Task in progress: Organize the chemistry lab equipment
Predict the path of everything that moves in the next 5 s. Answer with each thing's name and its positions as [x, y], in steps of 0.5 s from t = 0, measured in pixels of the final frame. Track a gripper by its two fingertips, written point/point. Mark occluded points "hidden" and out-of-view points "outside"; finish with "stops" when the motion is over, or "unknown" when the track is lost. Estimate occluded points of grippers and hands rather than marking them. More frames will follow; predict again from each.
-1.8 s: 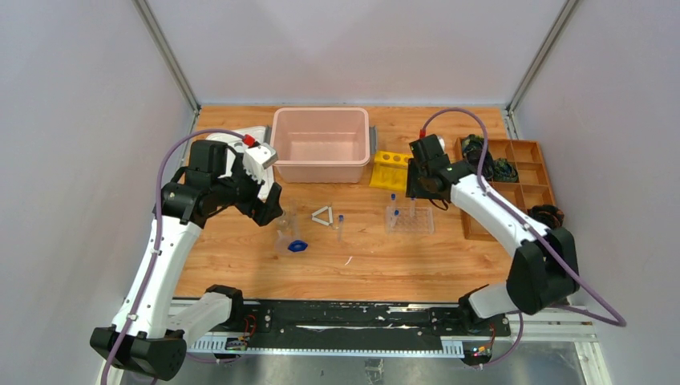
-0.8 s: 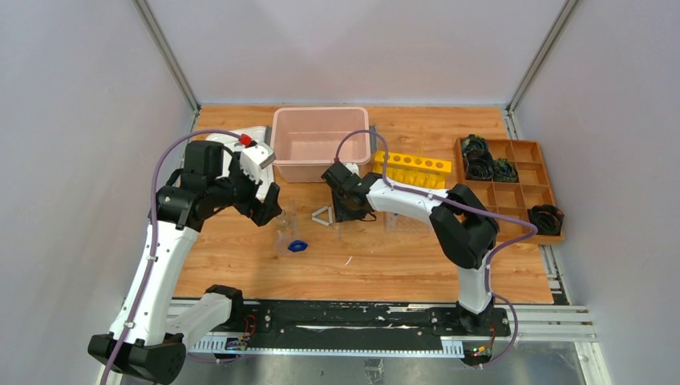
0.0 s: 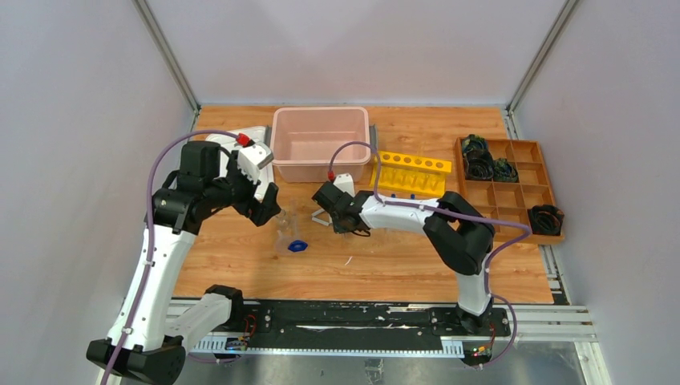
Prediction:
blue-capped test tube: [341, 228] [336, 195] [292, 179] [288, 181] [285, 183] [281, 188] hidden hidden hidden hidden hidden
robot's left gripper: [257, 186]/[281, 208] [259, 182]/[283, 205] [275, 184]/[291, 200] [286, 189]/[290, 193] [286, 195]/[288, 197] [282, 199]/[284, 201] [281, 203]/[283, 206] [263, 189]/[285, 211] stops
robot's right gripper: [344, 226]/[344, 226] [337, 198]/[337, 198] [292, 179]/[292, 179] [282, 179]/[282, 179] [279, 163]/[293, 160] [278, 187]/[290, 184] [279, 188]/[281, 187] [362, 175]/[362, 175] [426, 206]/[427, 206] stops

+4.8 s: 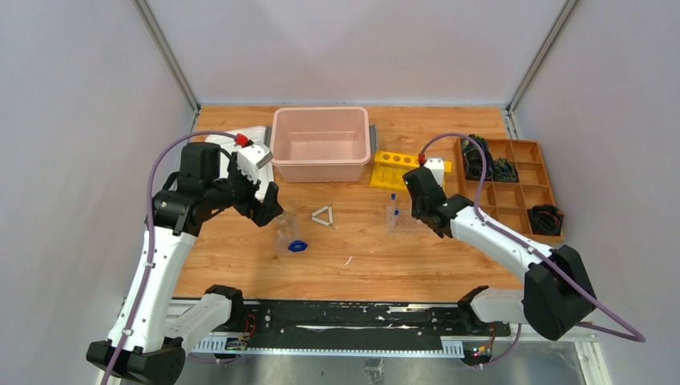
white clay triangle: [323, 217] [323, 217] [323, 217] [323, 217] [323, 217] [323, 217] [326, 219] [331, 202] [332, 156] [334, 139] [343, 152]
robot's right gripper: [423, 206]/[424, 206] [423, 206]/[424, 206] [418, 208]/[424, 209] [413, 199]/[422, 200] [337, 206]/[349, 204] [329, 218]/[340, 216] [330, 219]/[335, 218] [341, 213]/[341, 213] [343, 134]/[343, 134] [344, 140]/[344, 140] [341, 144]/[355, 141]

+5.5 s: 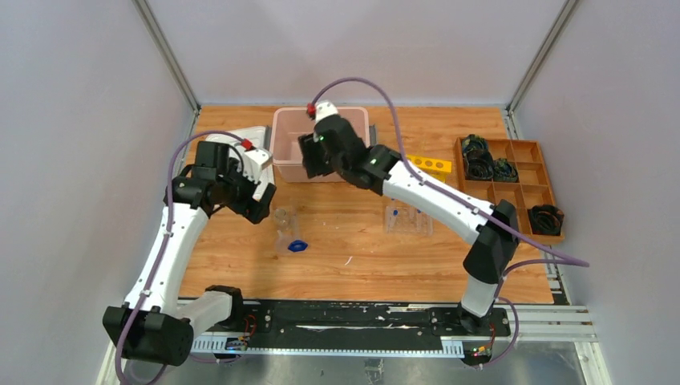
small glass flask: [285, 221] [285, 221] [285, 221] [296, 188] [308, 153] hidden hidden [301, 150] stops
robot's left gripper: [244, 195]/[269, 212] [214, 192]/[243, 204] [219, 193]/[246, 205] [219, 193]/[246, 205] [220, 193]/[246, 205] [225, 195]/[249, 205] [232, 200]/[253, 210] stops
robot's right gripper: [305, 163]/[322, 156] [272, 217]/[289, 206] [273, 215]/[286, 206] [279, 214]/[288, 207] [279, 174]/[288, 168] [312, 132]/[321, 129] [305, 142]/[315, 139] [294, 140]/[310, 136] [302, 134]/[321, 128] [296, 215]/[312, 209] [301, 222]/[308, 220]

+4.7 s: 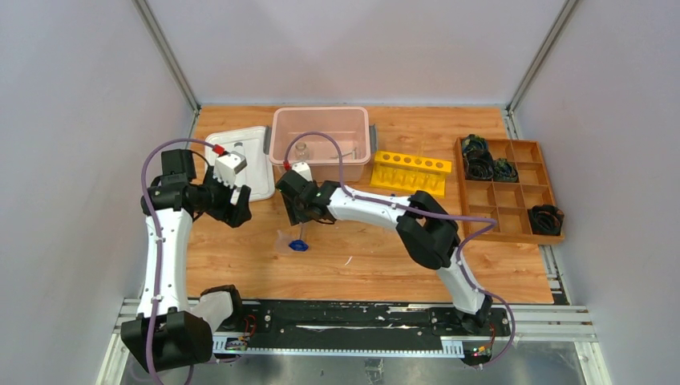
white clay triangle: [346, 154] [346, 154] [346, 154] [346, 154] hidden [346, 171] stops
graduated cylinder with blue base: [302, 228] [309, 229] [320, 146] [329, 139] hidden hidden hidden hidden hidden hidden hidden
clear plastic funnel: [284, 242] [284, 242] [284, 242] [284, 242] [284, 242] [284, 242] [284, 242] [286, 243] [288, 244] [301, 189] [315, 165]
pink plastic bin: [321, 144] [321, 144] [321, 144] [321, 144] [320, 147] [320, 155] stops
robot's left gripper: [230, 202]/[251, 215] [232, 202]/[252, 215] [235, 202]/[254, 216] [249, 211]/[265, 232] [257, 219]/[269, 241] [271, 223]/[278, 243] [281, 224]/[285, 236] [281, 233]/[284, 240] [285, 233]/[285, 234] [291, 180]/[292, 181] [306, 151]/[307, 151]
robot's right gripper: [295, 218]/[310, 213] [304, 222]/[308, 221] [306, 149]/[310, 147] [326, 119]/[330, 119] [326, 146]/[330, 146] [320, 166]/[331, 167] [324, 146]/[339, 146] [359, 189]/[373, 187] [368, 209]/[380, 207] [374, 209]/[384, 207] [385, 210]/[395, 209]

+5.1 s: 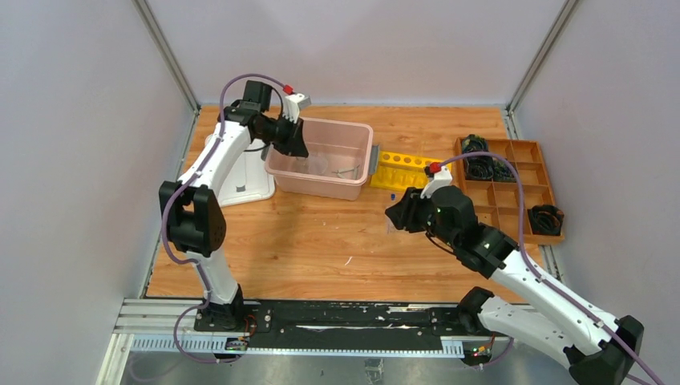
white bin lid: [239, 166] [239, 166] [239, 166] [239, 166] [239, 166] [240, 166] [235, 167] [228, 143] [222, 125] [249, 119] [270, 117]
robot's left gripper: [307, 153]/[308, 154] [288, 153]/[304, 162] [242, 131]/[264, 141] [196, 163]/[221, 166] [202, 184]/[214, 184] [206, 184]/[210, 184] [201, 179]/[201, 179] [197, 138]/[198, 138] [192, 118]/[193, 119] [223, 108]/[223, 108] [259, 112]/[259, 113]
robot's right gripper: [387, 210]/[397, 209] [388, 214]/[400, 213] [389, 211]/[402, 210] [391, 211]/[403, 211] [392, 213]/[403, 212] [392, 214]/[402, 214] [391, 215]/[401, 214] [383, 212]/[393, 212] [357, 195]/[370, 194] [348, 158]/[366, 165] [355, 131]/[358, 154]

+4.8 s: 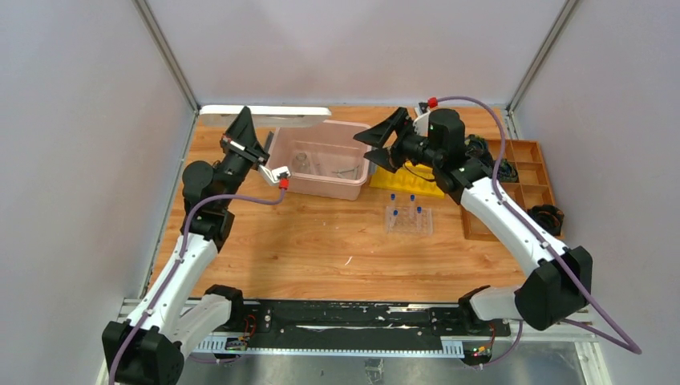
white bin lid: [265, 115] [279, 120] [281, 121] [287, 114] [310, 96] [334, 110] [332, 130] [322, 140] [319, 146] [322, 149] [325, 152]
robot's left gripper: [248, 108]/[248, 109] [265, 115]/[265, 115] [269, 121]/[269, 121] [277, 134]/[275, 135] [288, 160]/[284, 163] [250, 131]/[253, 164] [240, 145]/[263, 170] [229, 142]/[257, 155] [237, 152]/[263, 164] [248, 163]/[270, 180] [250, 168]/[270, 186]
robot's right gripper: [355, 137]/[364, 155] [348, 120]/[347, 145] [329, 125]/[327, 141] [333, 109]/[332, 112] [366, 82]/[365, 85] [380, 99]/[379, 102] [374, 119]/[374, 122] [360, 127]/[360, 130] [360, 132]/[361, 135] [364, 140]/[368, 148] [366, 132]/[379, 143]

